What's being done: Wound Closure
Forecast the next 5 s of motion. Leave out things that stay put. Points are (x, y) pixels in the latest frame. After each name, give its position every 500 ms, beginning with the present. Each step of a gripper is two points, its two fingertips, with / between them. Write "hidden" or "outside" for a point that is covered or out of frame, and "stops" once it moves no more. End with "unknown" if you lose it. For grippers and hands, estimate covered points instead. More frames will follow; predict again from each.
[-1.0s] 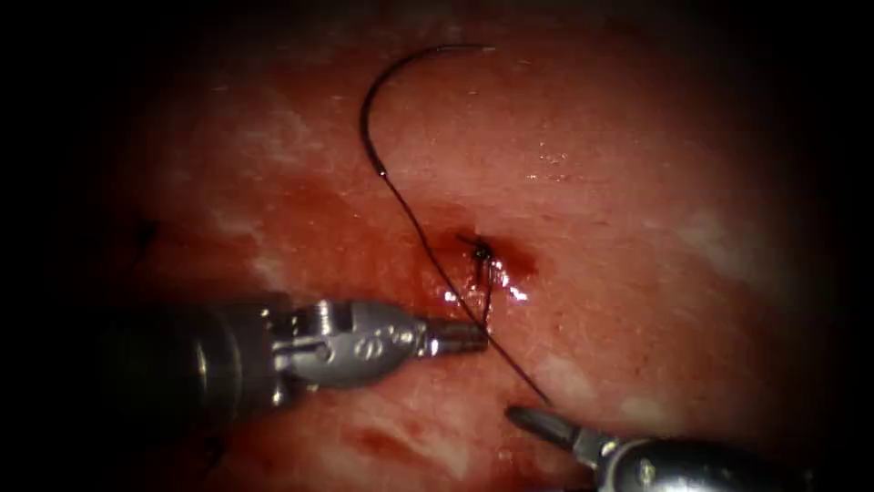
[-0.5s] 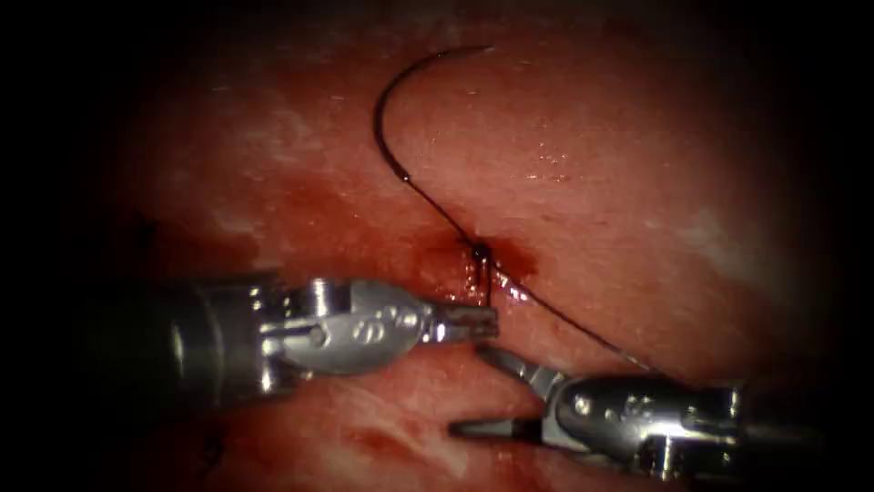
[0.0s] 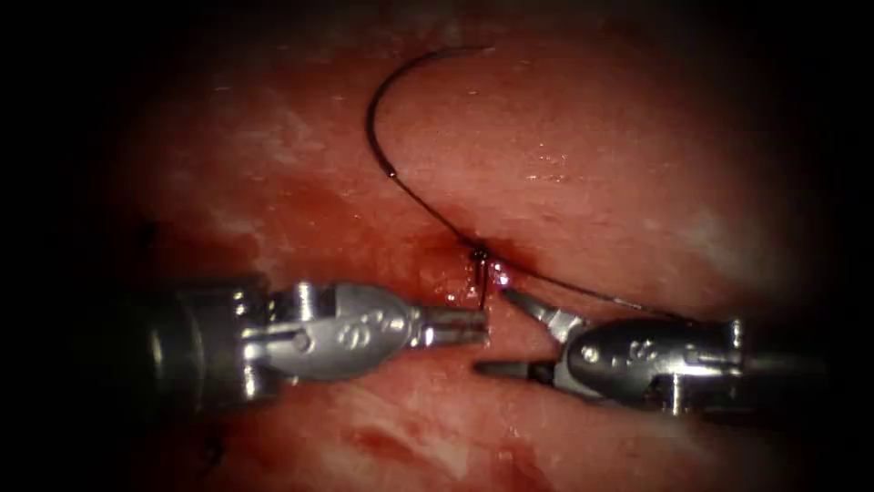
short black suture tail: (483, 298) (483, 295) (476, 297) (462, 303) (448, 310) (445, 311) (442, 311) (403, 301) (311, 275) (262, 242) (258, 223)
curved needle with black thread: (448, 225) (445, 208) (444, 198) (445, 201) (445, 204) (440, 201) (435, 198) (441, 202) (465, 215) (472, 218) (469, 226)
left gripper: (486, 318)/(486, 335) (487, 312)/(487, 327) (479, 310)/(479, 326) (458, 318)/(457, 334) (437, 325)/(436, 342) (437, 328)/(436, 345) (437, 331)/(436, 348) (398, 317)/(397, 335) (302, 279)/(302, 297) (246, 263)/(244, 274) (247, 242)/(258, 303)
right gripper: (503, 291)/(474, 368) (472, 258)/(453, 333) (448, 241)/(436, 310) (436, 249)/(427, 302) (423, 257)/(418, 294) (408, 245)/(398, 296) (392, 233)/(378, 298) (418, 248)/(401, 323) (505, 303)/(489, 381) (551, 329)/(532, 404) (569, 321)/(548, 408)

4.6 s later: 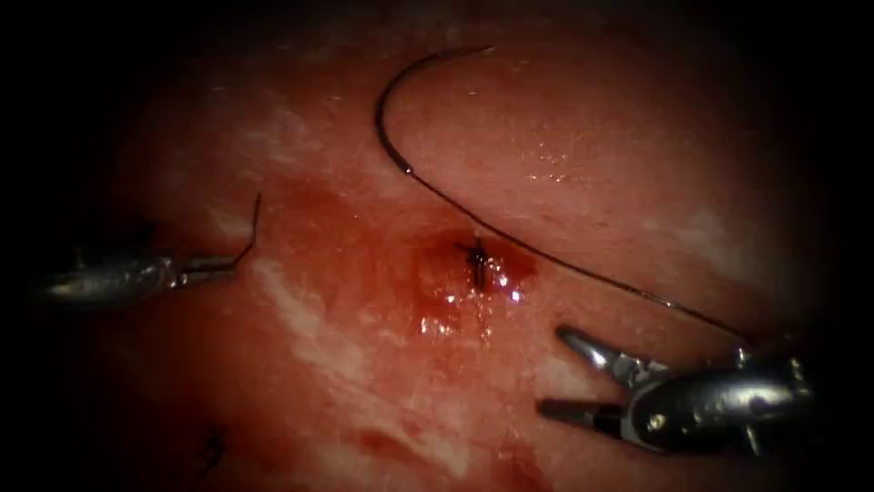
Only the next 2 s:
short black suture tail: (254, 235) (259, 219) (264, 204) hidden hidden
curved needle with black thread: (472, 219) (468, 228) (463, 236) (467, 242) (471, 248)
left gripper: (236, 261)/(235, 271) (250, 238)/(264, 311) (264, 215)/(294, 351) (294, 197)/(313, 315) (325, 180)/(332, 278)
right gripper: (559, 332)/(538, 407) (572, 318)/(551, 408) (584, 305)/(564, 409) (613, 256)/(597, 355) (642, 208)/(630, 300)

